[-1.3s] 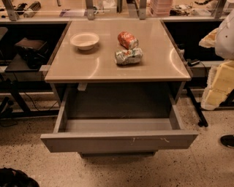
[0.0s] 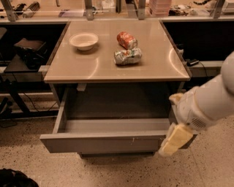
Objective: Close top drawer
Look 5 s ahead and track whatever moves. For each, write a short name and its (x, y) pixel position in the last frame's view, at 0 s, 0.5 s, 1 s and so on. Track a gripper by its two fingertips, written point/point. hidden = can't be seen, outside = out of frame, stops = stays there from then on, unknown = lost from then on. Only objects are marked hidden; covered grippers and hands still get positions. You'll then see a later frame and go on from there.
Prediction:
gray drawer: (118, 121) (119, 121) (119, 121) (119, 121) (119, 120) (119, 120) (119, 116) (119, 112) (118, 103) (118, 102) (117, 99)
white gripper with yellow fingers: (170, 98)/(163, 153) (159, 118)/(150, 174) (151, 131)/(141, 186) (146, 135)/(137, 186) (147, 138)/(138, 186) (151, 141)/(141, 185) (152, 140)/(142, 185) (151, 135)/(141, 178) (144, 123)/(134, 163) (142, 119)/(132, 158) (137, 113)/(128, 150)

